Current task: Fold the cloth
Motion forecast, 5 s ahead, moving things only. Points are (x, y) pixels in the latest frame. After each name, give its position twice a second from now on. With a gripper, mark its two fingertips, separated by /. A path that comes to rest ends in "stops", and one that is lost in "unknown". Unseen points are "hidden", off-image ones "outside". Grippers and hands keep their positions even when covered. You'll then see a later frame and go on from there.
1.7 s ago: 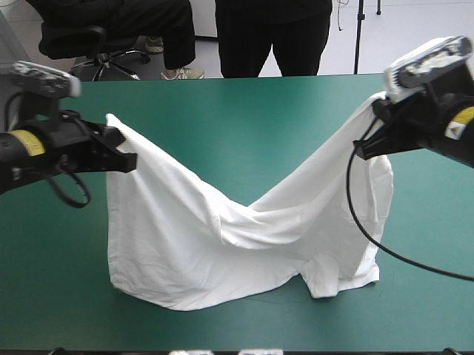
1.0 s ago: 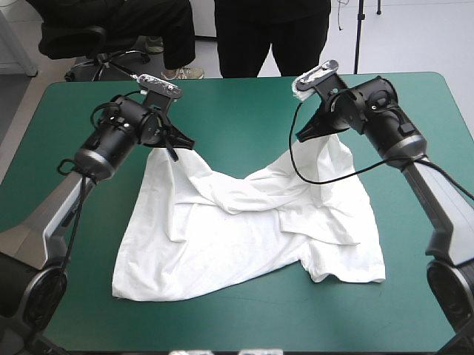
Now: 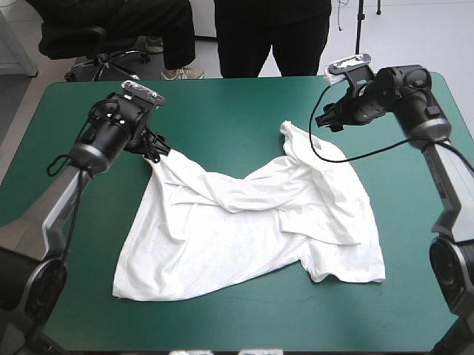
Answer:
white t-shirt: (250, 220) (250, 220) (250, 220) (250, 220) (250, 220) (250, 220) (250, 220) (251, 217) (252, 203) (257, 176) (246, 180)
left gripper: (144, 150)/(161, 155) (129, 193)/(151, 198) (115, 236)/(140, 240) (115, 278)/(137, 283) (122, 290)/(135, 293) (129, 291)/(133, 292) (129, 291)/(133, 292) (129, 280)/(133, 282) (127, 225)/(129, 228) (84, 135)/(85, 140) (14, 101)/(15, 105)
right gripper: (325, 112)/(336, 129) (342, 142)/(354, 160) (358, 171)/(372, 191) (365, 178)/(379, 199) (365, 205)/(380, 224) (359, 244)/(378, 258) (358, 255)/(375, 263) (365, 247)/(369, 249) (368, 191)/(370, 194) (411, 85)/(410, 90) outside

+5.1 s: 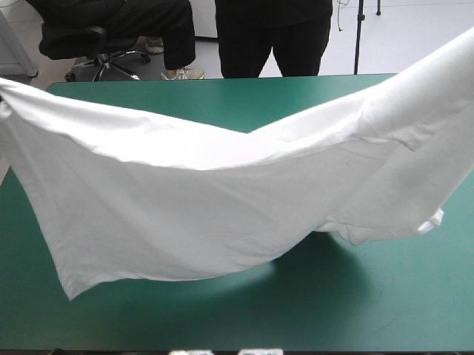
white t-shirt: (243, 181) (254, 197) (256, 184) (256, 191) (254, 201) (253, 202) (253, 201) (253, 201) (253, 201) (261, 199) (276, 196)
left gripper: (1, 96)/(2, 101) outside (127, 71)/(129, 74) (155, 89)/(157, 91) (178, 111)/(183, 113) (153, 102)/(167, 96) (125, 89)/(142, 80) (122, 91)/(137, 82) stops
right gripper: outside outside (360, 6)/(361, 10) (348, 47)/(350, 49) (329, 92)/(337, 96) (351, 95)/(363, 108) (353, 177)/(367, 195) (340, 229)/(356, 244) (345, 238)/(355, 245) (365, 233)/(370, 235) (395, 213)/(399, 215)

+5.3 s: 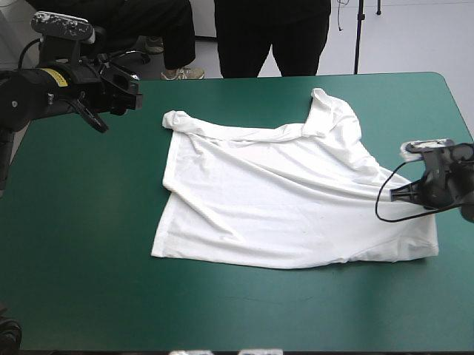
white t-shirt: (287, 194) (319, 191) (327, 189) stops
left gripper: (124, 94)/(139, 86) (124, 94)/(139, 86) (124, 94)/(139, 86) (124, 94)/(139, 86) (133, 107)/(151, 98) (180, 133)/(193, 124) (197, 145)/(208, 139) (204, 147)/(208, 145) (204, 147)/(207, 146) stops
right gripper: (416, 200)/(418, 201) (461, 164)/(464, 166) outside (444, 150)/(459, 154) (378, 121)/(391, 139) (342, 151)/(357, 169) (345, 151)/(361, 169) (343, 157)/(359, 175) (329, 187)/(345, 203) (279, 241)/(286, 264) (258, 272)/(260, 297)

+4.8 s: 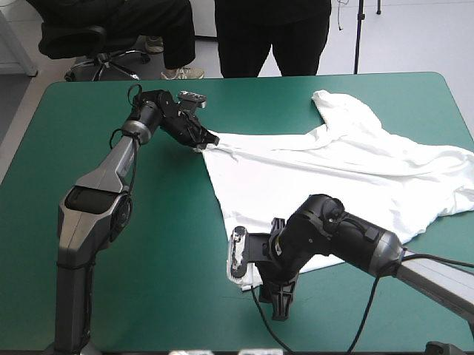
white t-shirt: (327, 189) (327, 189) (327, 189) (323, 181) (316, 167) (297, 139) (260, 93) (253, 90) (246, 87) (250, 61) (252, 57)
left gripper: (201, 148)/(204, 147) (201, 148)/(204, 147) (201, 148)/(204, 147) (195, 130)/(197, 130) (185, 99)/(187, 101) (179, 81)/(181, 84) outside outside outside outside (163, 13)/(165, 16)
right gripper: (263, 271)/(265, 295) (247, 274)/(249, 299) (245, 280)/(246, 291) (259, 251)/(260, 256) (286, 198)/(287, 202) (301, 167)/(302, 172) outside outside outside outside (344, 3)/(345, 7)

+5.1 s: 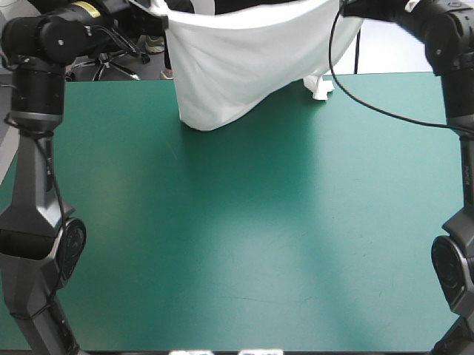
white t-shirt: (252, 58) (263, 119) (261, 147) (260, 175) (260, 195) (260, 205) (260, 209) stops
left gripper: (163, 13)/(165, 16) (175, 116)/(178, 115) (163, 188)/(166, 187) (150, 259)/(154, 257) (138, 293)/(142, 292) (130, 301)/(144, 301) (125, 257)/(148, 254) (129, 176)/(150, 162) (143, 173)/(164, 166) (157, 171)/(177, 170) (169, 170)/(183, 172)
right gripper: (344, 3)/(345, 7) (341, 130)/(344, 131) (348, 189)/(351, 191) (355, 247)/(358, 249) (362, 288)/(365, 290) (358, 300)/(369, 302) (360, 255)/(377, 264) (370, 171)/(382, 191) (364, 164)/(375, 183) (358, 156)/(369, 175) (350, 151)/(361, 168)

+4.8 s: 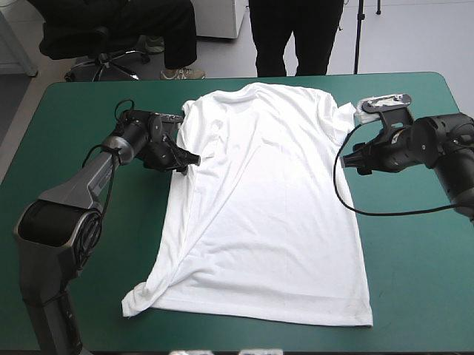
white t-shirt: (260, 209) (260, 209) (260, 209) (260, 209) (259, 207) (258, 204) (253, 181) (249, 157) (251, 144) (254, 132) (257, 137)
left gripper: (164, 169)/(184, 172) (175, 171)/(181, 172) (176, 170)/(181, 171) (177, 169)/(181, 169) (176, 162)/(180, 162) (173, 154)/(176, 155) (137, 126)/(140, 128) (101, 97)/(103, 102) (127, 92)/(130, 95) (163, 90)/(166, 92) (178, 120)/(182, 120)
right gripper: (355, 152)/(366, 171) (345, 149)/(356, 165) (338, 160)/(352, 168) (330, 171)/(349, 171) (331, 160)/(342, 161) (332, 149)/(336, 150) (356, 118)/(358, 121) (379, 87)/(380, 92) (367, 87)/(369, 90) (350, 91)/(353, 93) (343, 124)/(345, 125)

